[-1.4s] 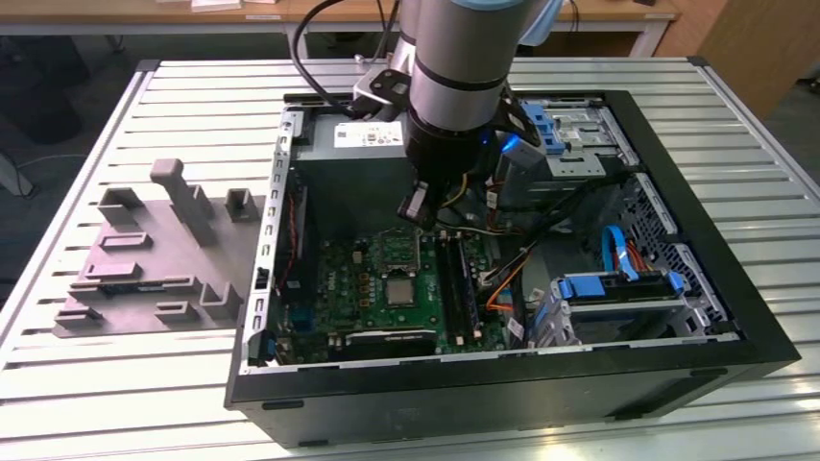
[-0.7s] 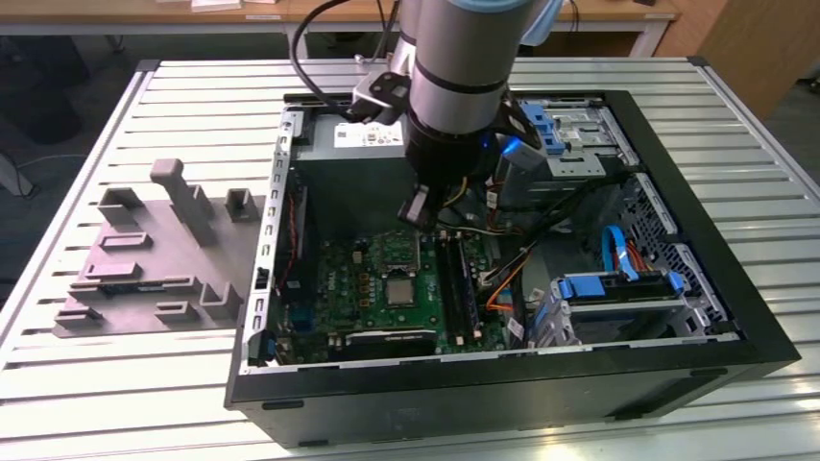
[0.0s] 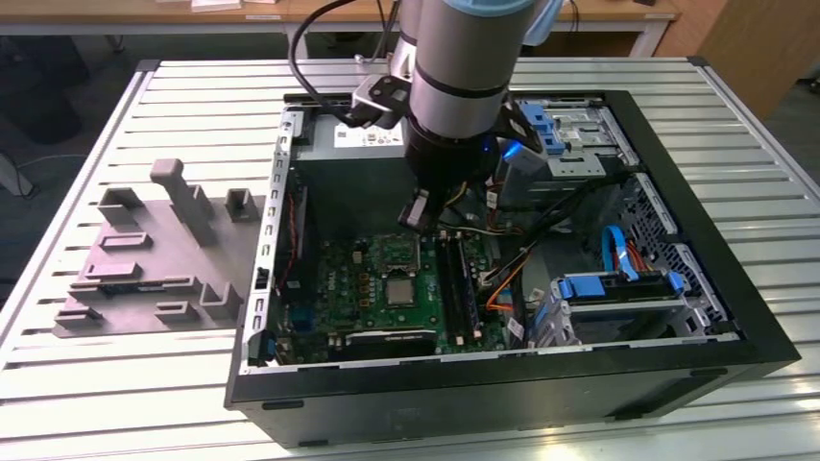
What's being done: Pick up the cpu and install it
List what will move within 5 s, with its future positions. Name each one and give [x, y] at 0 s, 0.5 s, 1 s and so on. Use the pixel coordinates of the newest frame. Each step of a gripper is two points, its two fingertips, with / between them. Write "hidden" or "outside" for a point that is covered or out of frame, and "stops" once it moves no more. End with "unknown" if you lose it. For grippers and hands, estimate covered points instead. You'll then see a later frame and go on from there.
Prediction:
metal CPU socket load plate: [397, 254] [397, 254] [397, 255] [397, 256] [397, 258] [397, 264] [398, 287] stops
thin metal socket lever: [418, 250] [418, 250] [418, 251] [418, 252] [418, 254] [418, 255] [418, 257] [418, 262] stops
gripper: [428, 235]/[428, 235] [428, 237]/[428, 238] [429, 240]/[428, 240] [429, 243]/[429, 243] [429, 245]/[429, 246] [429, 247]/[429, 248] [429, 251]/[428, 251] [427, 256]/[427, 257] [424, 263]/[424, 264] stops

